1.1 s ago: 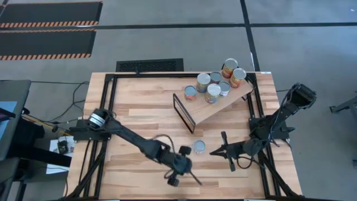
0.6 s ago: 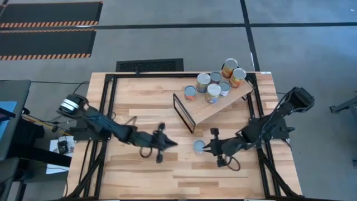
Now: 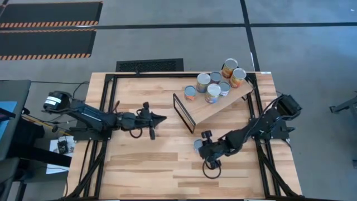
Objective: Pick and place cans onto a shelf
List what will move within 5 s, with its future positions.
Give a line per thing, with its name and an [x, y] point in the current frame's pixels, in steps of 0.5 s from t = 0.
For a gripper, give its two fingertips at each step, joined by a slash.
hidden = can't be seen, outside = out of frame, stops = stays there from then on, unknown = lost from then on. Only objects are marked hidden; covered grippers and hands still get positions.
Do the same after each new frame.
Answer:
small can with pale label: [199, 147] [201, 148] [203, 145] [204, 130] [200, 107] stops
robot's left gripper: [167, 118]/[167, 118] [156, 111]/[156, 111] [146, 114]/[146, 114] [140, 116]/[140, 116] [140, 117]/[140, 117] [137, 102]/[137, 102] [137, 102]/[137, 102] [134, 98]/[134, 98] [139, 106]/[139, 106] [140, 110]/[140, 110] [140, 111]/[140, 111]
robot's right gripper: [202, 154]/[200, 149] [202, 152]/[202, 150] [206, 156]/[206, 155] [206, 133]/[206, 132] [200, 112]/[200, 112] [199, 112]/[199, 112] [199, 113]/[198, 110] [199, 110]/[199, 107] [203, 121]/[203, 121] [216, 117]/[216, 117] [226, 109]/[226, 109]

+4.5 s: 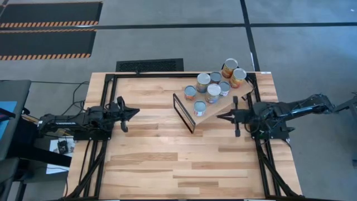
robot's right gripper: [216, 117]/[216, 117] [226, 109]/[226, 109] [227, 104]/[227, 104] [224, 104]/[224, 104] stops

